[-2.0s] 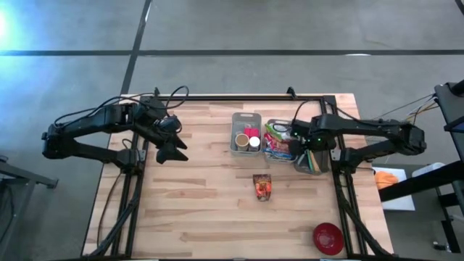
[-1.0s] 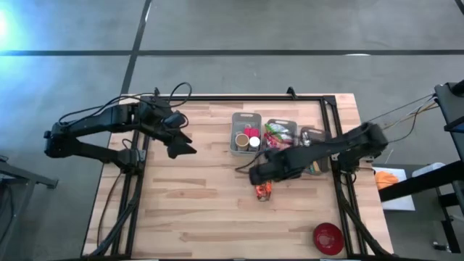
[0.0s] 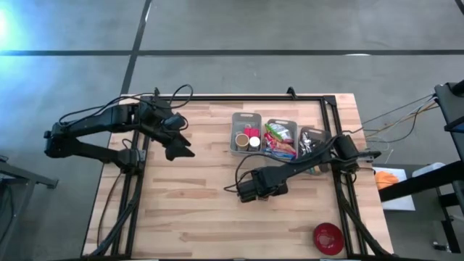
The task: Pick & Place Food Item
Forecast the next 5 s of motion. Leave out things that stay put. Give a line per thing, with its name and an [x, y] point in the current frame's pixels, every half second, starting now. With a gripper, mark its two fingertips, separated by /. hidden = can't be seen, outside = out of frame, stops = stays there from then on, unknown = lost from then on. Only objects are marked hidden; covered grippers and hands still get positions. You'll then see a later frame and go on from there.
orange and brown snack packet: hidden hidden hidden hidden [225, 178] [224, 177] [222, 176] [220, 174] [221, 162] [228, 141] [236, 125]
robot's left gripper: [190, 145]/[194, 155] [190, 145]/[194, 155] [190, 146]/[194, 155] [208, 152]/[213, 158] [215, 165]/[222, 169] [220, 173]/[225, 176] [222, 176]/[222, 176] [221, 174]/[221, 174] [220, 162]/[220, 162] [226, 140]/[226, 140] [234, 126]/[234, 126]
robot's right gripper: [255, 196]/[268, 193] [261, 195]/[269, 193] [257, 194]/[260, 192] [237, 191]/[238, 188] [234, 187]/[235, 184] [233, 186]/[234, 183] [231, 186]/[233, 182] [228, 189]/[233, 179] [231, 187]/[238, 172] [246, 170]/[256, 155] [263, 160]/[271, 144]

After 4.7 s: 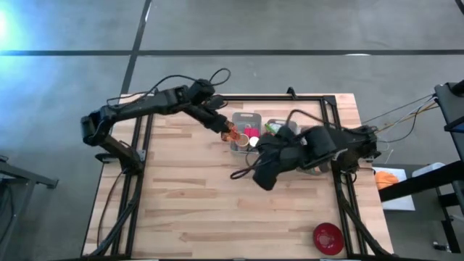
orange and brown snack packet: [231, 133] [241, 119] [237, 115] [237, 117] [238, 122] stops
robot's left gripper: [229, 132]/[229, 132] [240, 117]/[240, 117] [234, 111]/[234, 111] [235, 115]/[235, 115] [238, 119]/[238, 119] [237, 122]/[237, 122] [237, 121]/[237, 121] [238, 121]/[238, 121] [236, 120]/[240, 122] [236, 119]/[243, 123] [230, 107]/[236, 112]
robot's right gripper: [254, 166]/[263, 150] [267, 157]/[276, 141] [273, 160]/[282, 145] [278, 159]/[288, 145] [277, 159]/[288, 145] [277, 159]/[288, 145] [277, 159]/[288, 145] [277, 159]/[288, 145] [277, 159]/[288, 145] [278, 159]/[288, 146] [274, 152]/[285, 138]

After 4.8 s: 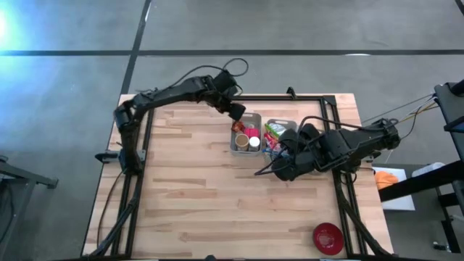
robot's left gripper: [233, 113]/[240, 116] [223, 100]/[228, 109] [199, 116]/[205, 125] [181, 130]/[185, 139] [183, 146]/[184, 154] [178, 147]/[178, 155] [181, 151]/[180, 159] [183, 156]/[181, 165] stops
robot's right gripper: [276, 155]/[287, 142] [283, 143]/[293, 129] [297, 137]/[304, 124] [309, 128]/[317, 117] [304, 140]/[309, 128] [309, 148]/[308, 135] [311, 159]/[307, 145] [306, 180]/[298, 166] [303, 185]/[296, 170] stops

